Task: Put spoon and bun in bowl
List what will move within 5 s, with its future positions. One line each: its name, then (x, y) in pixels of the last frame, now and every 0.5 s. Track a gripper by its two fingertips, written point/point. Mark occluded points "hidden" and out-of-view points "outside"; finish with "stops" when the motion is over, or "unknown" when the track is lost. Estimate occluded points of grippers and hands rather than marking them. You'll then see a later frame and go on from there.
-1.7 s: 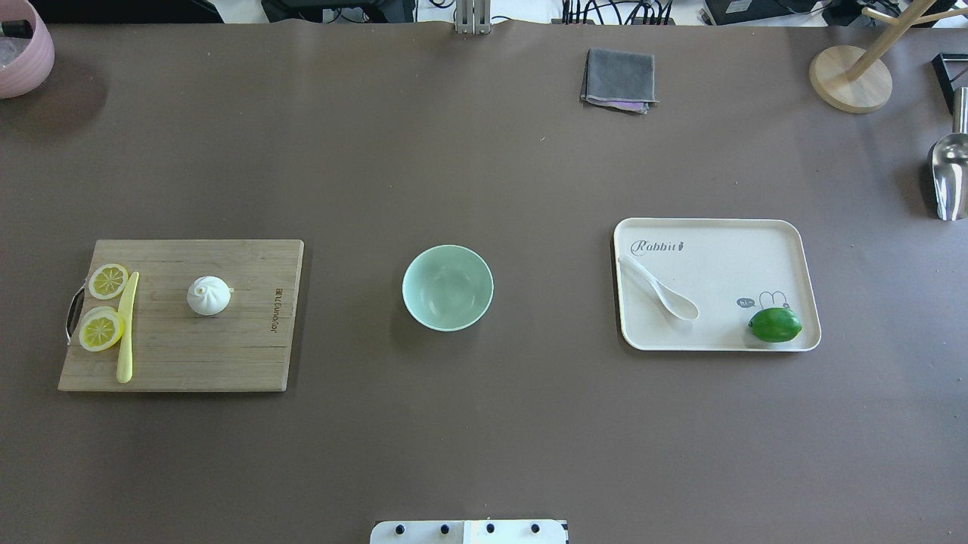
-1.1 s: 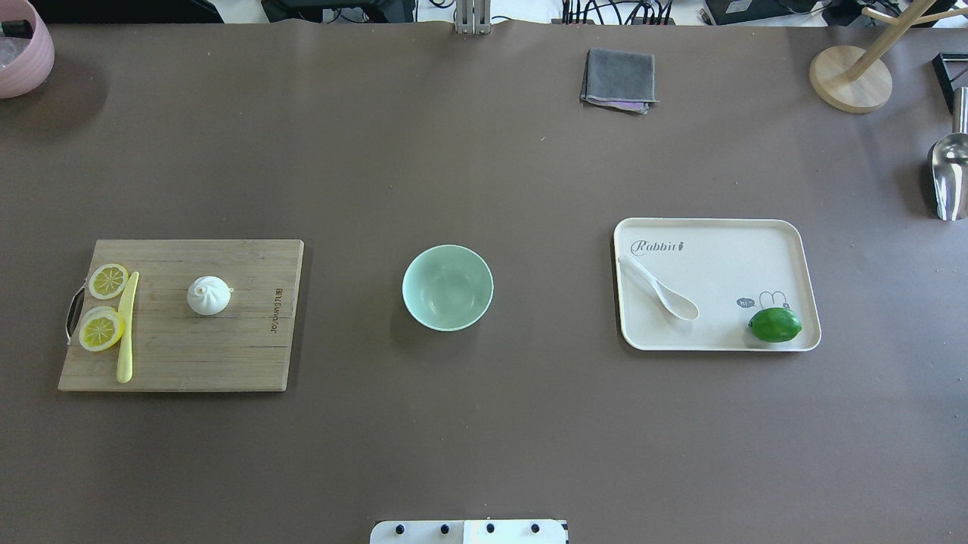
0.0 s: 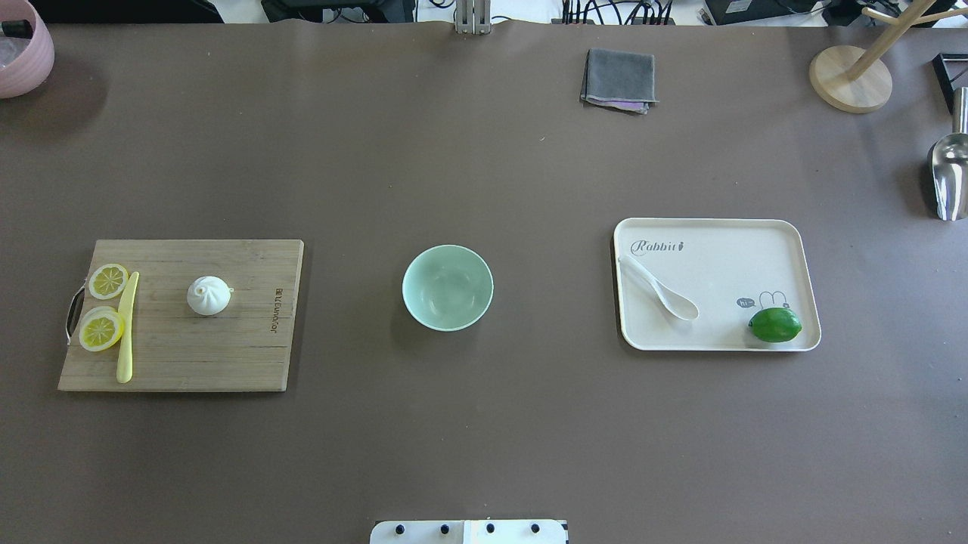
robot's left gripper: outside outside outside outside outside outside/(36, 170) (2, 152)/(46, 174) stops
robot's right gripper: outside outside outside (931, 166)/outside (814, 178)/(871, 167) (710, 215)/(757, 195) (652, 248)/(692, 225) (633, 273)/(668, 250) (632, 280)/(658, 263) (631, 281)/(654, 267) (637, 270)/(644, 266)

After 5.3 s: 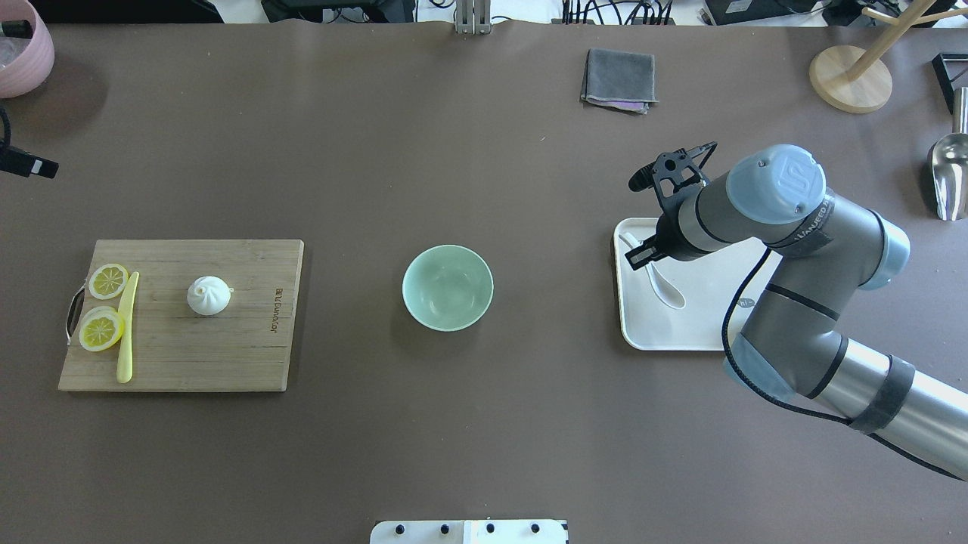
white ceramic spoon: (656, 277) (599, 248) (564, 240) (538, 238) (525, 243) (510, 251) (485, 260) (464, 254) (443, 248) (441, 262) (449, 280)
white steamed bun: (209, 295) (209, 295) (209, 295) (209, 295) (209, 295) (214, 284) (227, 264) (248, 251) (269, 239) (274, 237) (310, 225)
robot's left gripper: (18, 148)/(62, 170) (117, 198)/(159, 217) (175, 242)/(215, 263) (188, 270)/(227, 293) (194, 281)/(227, 301) (202, 279)/(214, 286) (230, 250)/(238, 255) (264, 234)/(269, 236) (265, 233)/(270, 235) (267, 232)/(272, 234) (305, 220)/(311, 222)
robot's right gripper: (629, 250)/(637, 246) (584, 213)/(594, 213) (557, 203)/(568, 204) (533, 201)/(544, 204) (522, 206)/(532, 209) (511, 214)/(522, 217) (479, 225)/(490, 228) (461, 209)/(472, 211) (445, 209)/(455, 211) (441, 227)/(452, 230) (433, 210)/(483, 222)

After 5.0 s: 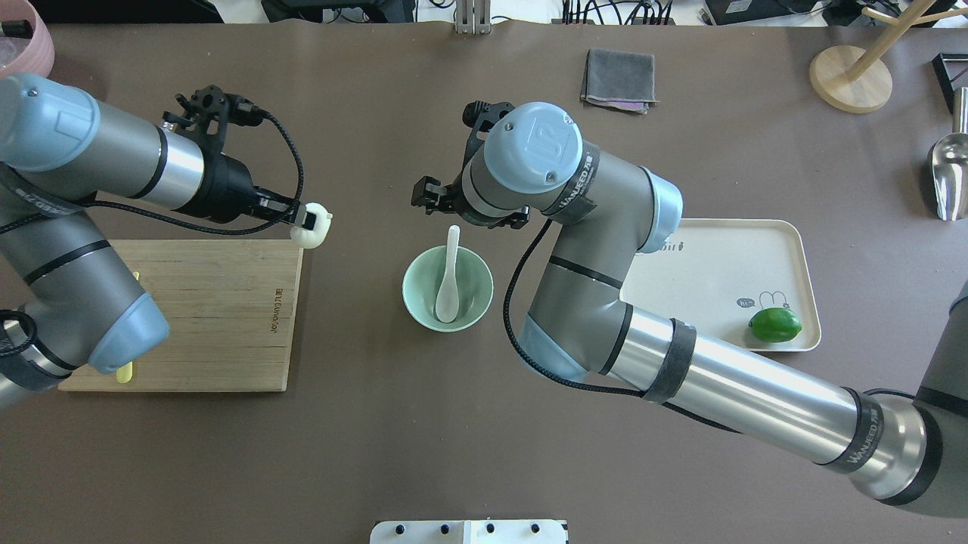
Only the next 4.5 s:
white steamed bun: (310, 225) (350, 250) (391, 275) (426, 297) (434, 305) stops
robot's left gripper: (305, 220)/(311, 222) (412, 250)/(418, 251) (448, 258)/(463, 260) (422, 256)/(471, 264) (401, 250)/(456, 257) (268, 182)/(329, 190) outside/(58, 99) outside outside outside
robot's right gripper: (433, 210)/(483, 222) (531, 182)/(589, 186) (631, 181)/(687, 175) (655, 174)/(711, 168) (740, 148)/(800, 137) (861, 156)/(922, 146) (921, 179)/outside outside outside outside

